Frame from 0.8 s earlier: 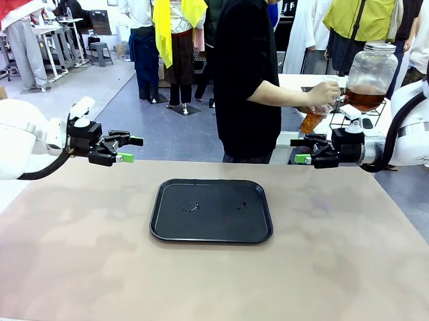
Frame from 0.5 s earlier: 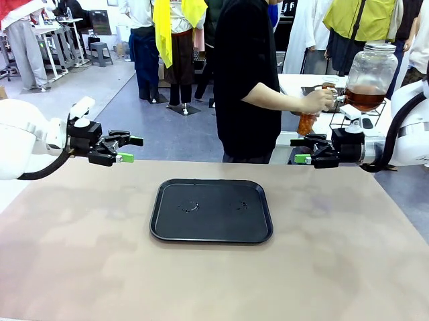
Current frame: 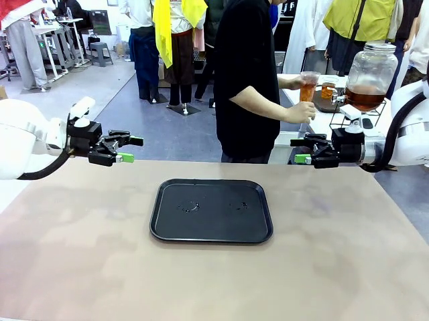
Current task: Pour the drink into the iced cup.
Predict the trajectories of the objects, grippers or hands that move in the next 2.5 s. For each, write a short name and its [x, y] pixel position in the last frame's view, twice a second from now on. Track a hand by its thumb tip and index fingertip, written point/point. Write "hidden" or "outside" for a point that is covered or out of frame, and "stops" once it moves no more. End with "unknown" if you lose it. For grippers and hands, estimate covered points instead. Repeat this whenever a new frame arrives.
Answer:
clear plastic cup of amber drink: [308, 88] [326, 83] [339, 90] stops
hand on the left: [313, 105]/[313, 111] [294, 117]/[292, 123] [274, 135]/[271, 140] [266, 149]/[262, 153] [257, 155]/[253, 160] [246, 160]/[242, 164]
hand on the right: [306, 82]/[314, 80] [326, 78]/[333, 74] [341, 87]/[346, 81] [341, 89]/[346, 83] outside outside

